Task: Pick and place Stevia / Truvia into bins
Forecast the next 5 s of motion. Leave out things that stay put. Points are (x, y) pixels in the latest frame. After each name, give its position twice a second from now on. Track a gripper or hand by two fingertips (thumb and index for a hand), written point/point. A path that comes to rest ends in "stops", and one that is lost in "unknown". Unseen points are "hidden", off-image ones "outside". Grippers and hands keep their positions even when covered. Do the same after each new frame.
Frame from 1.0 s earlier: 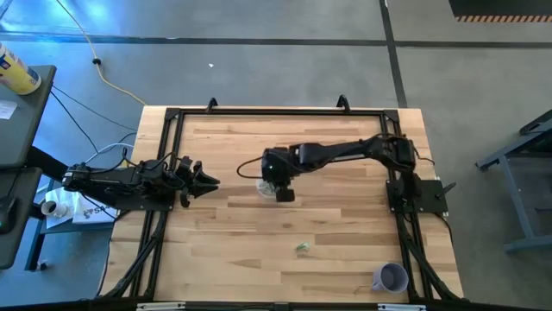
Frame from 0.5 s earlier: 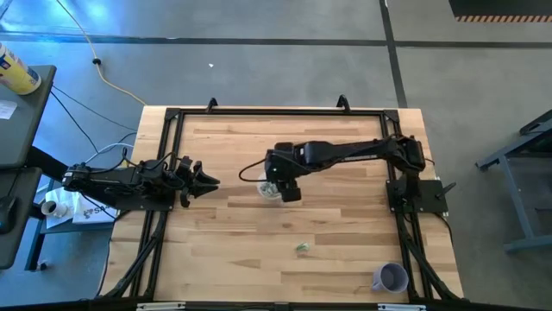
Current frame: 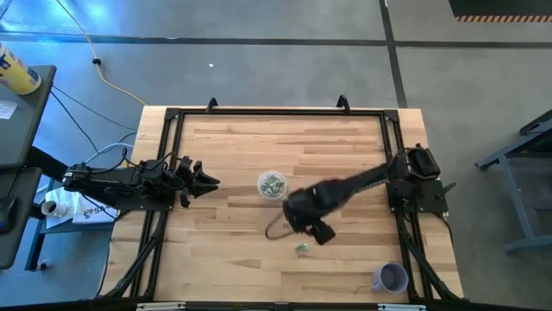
green sweetener packet: (302, 248) hidden hidden hidden hidden hidden hidden hidden (277, 183) stops
robot's right gripper: (309, 229)/(302, 218) (299, 251)/(294, 237) (303, 255)/(299, 244) (305, 241)/(304, 239) (265, 196)/(265, 196) (279, 179)/(279, 179) (277, 182)/(277, 180) (281, 179)/(280, 172) (320, 169)/(321, 160) (350, 180)/(353, 173) (347, 177)/(346, 170)

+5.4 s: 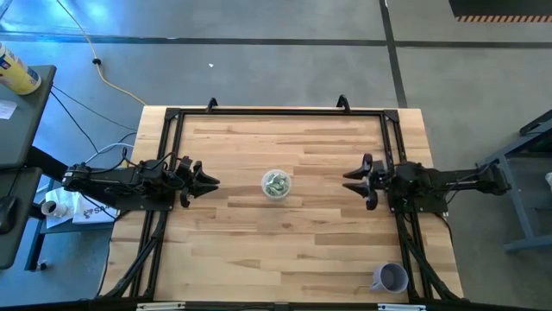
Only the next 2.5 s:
human hand: outside outside (0, 225)/(5, 215) (0, 213)/(2, 199) stops

